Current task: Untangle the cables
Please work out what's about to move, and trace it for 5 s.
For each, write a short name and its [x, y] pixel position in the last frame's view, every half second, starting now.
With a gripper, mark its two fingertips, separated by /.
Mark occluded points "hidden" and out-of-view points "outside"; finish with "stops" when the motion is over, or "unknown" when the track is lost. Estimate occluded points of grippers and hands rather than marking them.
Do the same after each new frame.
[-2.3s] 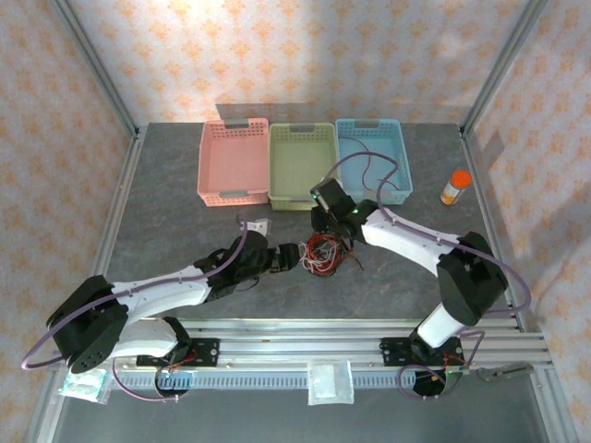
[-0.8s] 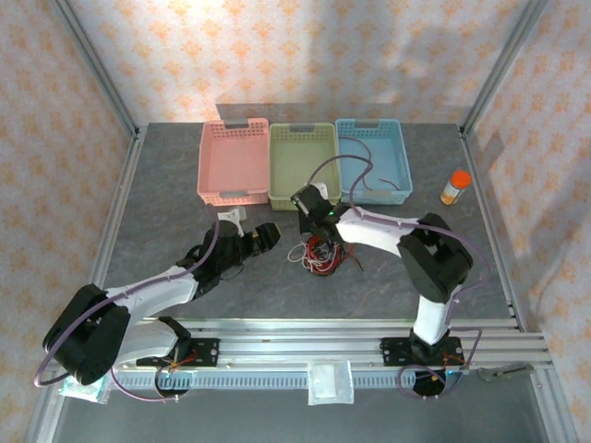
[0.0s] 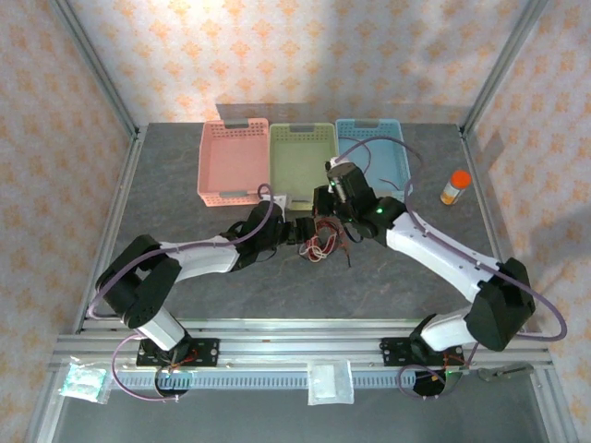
black cable: [329, 236] [325, 222] [321, 208] [322, 193] [329, 179] [353, 171] [349, 179] [344, 187] [330, 182] [324, 183] [323, 175]
black cable: [325, 240] [323, 240] [322, 240] [318, 242] [313, 245] [311, 245] [306, 244] [301, 243] stops
bundle of red cables: [326, 238] [328, 239] [330, 241] [327, 244] [324, 247] [323, 247] [321, 248] stops
black cable: [328, 243] [325, 243] [323, 244] [319, 248] [316, 253] stops
robot's left gripper: [292, 225]/[313, 224] [312, 231]/[327, 233] [315, 234]/[327, 236] [310, 243]/[323, 245] [307, 247]/[320, 248] [303, 245]/[319, 247] [284, 226]/[310, 229] [278, 190]/[304, 198] [302, 165]/[323, 181] [313, 170]/[322, 176] [317, 172]/[317, 172]
robot's right gripper: [318, 194]/[318, 194] [323, 174]/[323, 174] [336, 144]/[336, 144] [356, 111]/[356, 111] [377, 92]/[377, 92] [405, 82]/[405, 82] [405, 91]/[405, 91] [379, 99]/[379, 99] [357, 98]/[357, 98] [351, 100]/[351, 100] [355, 108]/[364, 109]

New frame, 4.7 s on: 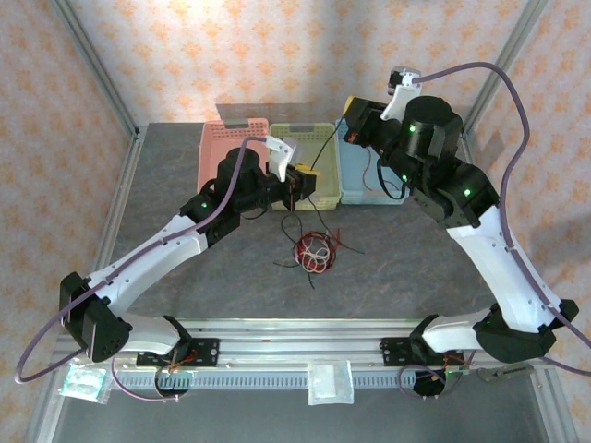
black cable: [326, 186] [321, 168] [314, 152] [306, 137] [305, 146] [307, 163] [304, 172] stops
robot's left gripper: [317, 173]/[320, 175] [311, 164]/[311, 164] [288, 117]/[289, 117] [283, 102]/[283, 102] [294, 140]/[294, 140] [294, 162]/[295, 162] [282, 167]/[297, 167] [266, 172]/[281, 173] [254, 223]/[269, 221] stops
robot's right gripper: [351, 101]/[351, 101] [351, 121]/[376, 125] [360, 153]/[385, 157] [357, 164]/[381, 167] [356, 167]/[380, 171] [353, 169]/[377, 172] [350, 174]/[372, 177] [325, 205]/[341, 206] [303, 232]/[318, 227] [292, 223]/[306, 217] [292, 222]/[305, 217]

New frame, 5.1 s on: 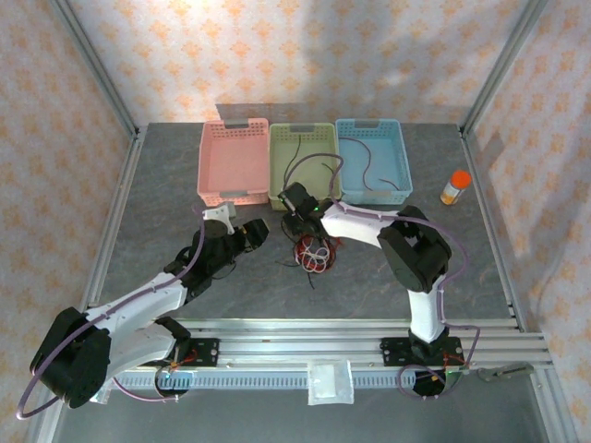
black cable: [297, 242] [297, 241] [298, 233] [298, 225] [299, 209] [299, 192] [317, 184] [324, 158] [316, 143] [287, 142] [296, 163]
robot's left gripper: [251, 228]/[265, 223] [252, 232]/[267, 226] [258, 234]/[275, 229] [273, 233]/[292, 230] [287, 233]/[306, 230] [289, 237]/[307, 234] [288, 237]/[307, 234] [266, 222]/[286, 218] [232, 208]/[250, 200] [238, 198]/[255, 190] [250, 200]/[269, 194]
robot's right gripper: [293, 222]/[304, 217] [296, 219]/[298, 218] [297, 207]/[297, 207] [299, 198]/[299, 198] [300, 192]/[300, 192] [308, 160]/[308, 160] [330, 142]/[330, 142] [344, 118]/[344, 118] [327, 102]/[327, 102] [292, 102]/[292, 102] [304, 129]/[304, 129]

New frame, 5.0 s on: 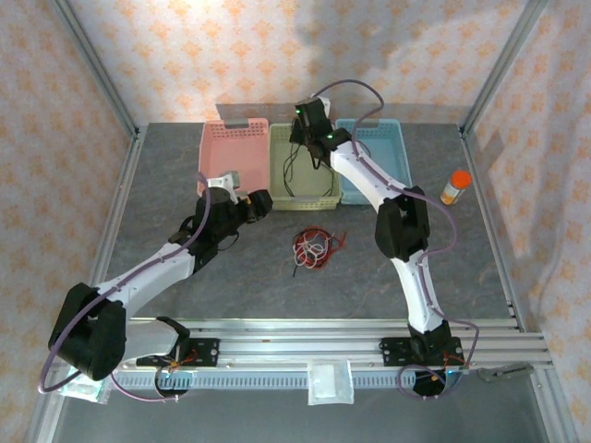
white cable: [310, 252] [310, 252] [310, 252] [310, 252] [310, 252] [310, 252] [310, 252] [309, 251] [309, 249] [311, 236] [313, 217]
robot's left gripper: [250, 200]/[268, 194] [263, 211]/[282, 206] [272, 213]/[292, 210] [276, 216]/[295, 213] [296, 233]/[315, 235] [293, 254]/[310, 253] [290, 252]/[305, 248] [288, 250]/[302, 245] [287, 251]/[301, 246] [293, 242]/[308, 238] [296, 242]/[312, 239]
robot's right gripper: [304, 129]/[304, 129] [312, 148]/[312, 148] [316, 160]/[320, 161] [314, 147]/[324, 150] [331, 179]/[340, 180] [337, 241]/[345, 240] [323, 247]/[333, 245] [318, 249]/[327, 247] [316, 246]/[319, 245] [315, 226]/[315, 226] [316, 208]/[316, 208]

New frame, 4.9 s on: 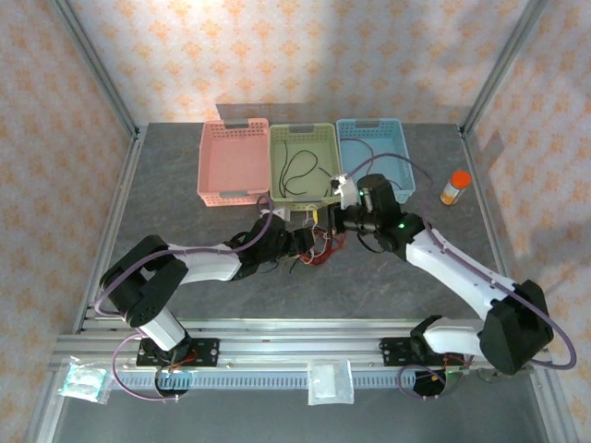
white cable: [312, 224] [318, 190] [324, 172] [319, 180] [307, 196] [301, 204] [298, 203] [285, 179] [245, 152] [238, 161] [242, 171]
robot's left gripper: [297, 241]/[312, 237] [295, 246]/[311, 242] [284, 246]/[300, 243] [247, 183]/[265, 182] [276, 186]/[287, 194] [289, 198]/[297, 205] [296, 200]/[296, 200] [281, 174]/[282, 174] [245, 144]/[245, 144] [236, 142]/[236, 142] [225, 150]/[246, 146]
robot's right gripper: [315, 214]/[315, 214] [319, 178]/[319, 178] [327, 159]/[327, 159] [322, 169]/[322, 169] [308, 188]/[308, 188] [301, 196]/[301, 196] [301, 198]/[301, 198] [297, 193]/[317, 180] [321, 169]/[355, 172] [328, 190]/[361, 194] [327, 194]/[359, 199]

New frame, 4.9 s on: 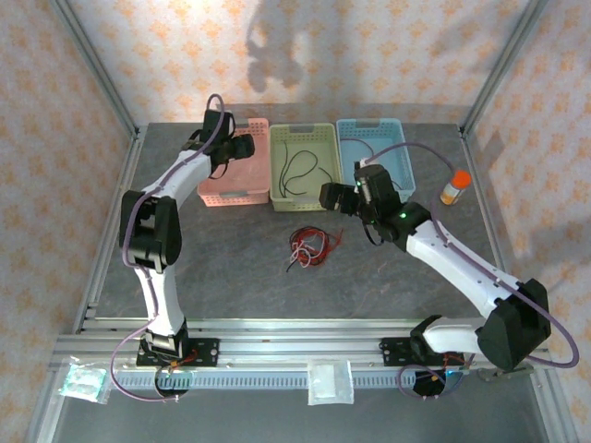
white cable: [306, 250] [306, 250] [306, 250] [306, 250] [305, 249] [304, 245] [302, 239] [301, 233] [299, 230] [297, 228] [296, 223]
black cable: [307, 246] [307, 246] [307, 246] [307, 246] [307, 245] [306, 243] [303, 238] [300, 233] stops
robot's left gripper: [226, 148]/[247, 144] [229, 151]/[255, 146] [215, 185]/[243, 176] [236, 217]/[264, 211] [237, 223]/[264, 216] [238, 217]/[265, 209] [261, 213]/[280, 213] [281, 225]/[295, 229] [288, 225]/[297, 228] [290, 224]/[290, 224] [286, 217]/[286, 217]
robot's right gripper: [327, 191]/[359, 195] [316, 216]/[340, 219] [303, 248]/[318, 248] [306, 255]/[316, 256] [308, 256]/[310, 256] [310, 239]/[310, 239] [306, 219]/[306, 219] [306, 221]/[306, 221] [304, 223]/[304, 223] [309, 222]/[309, 222] [316, 230]/[316, 230]

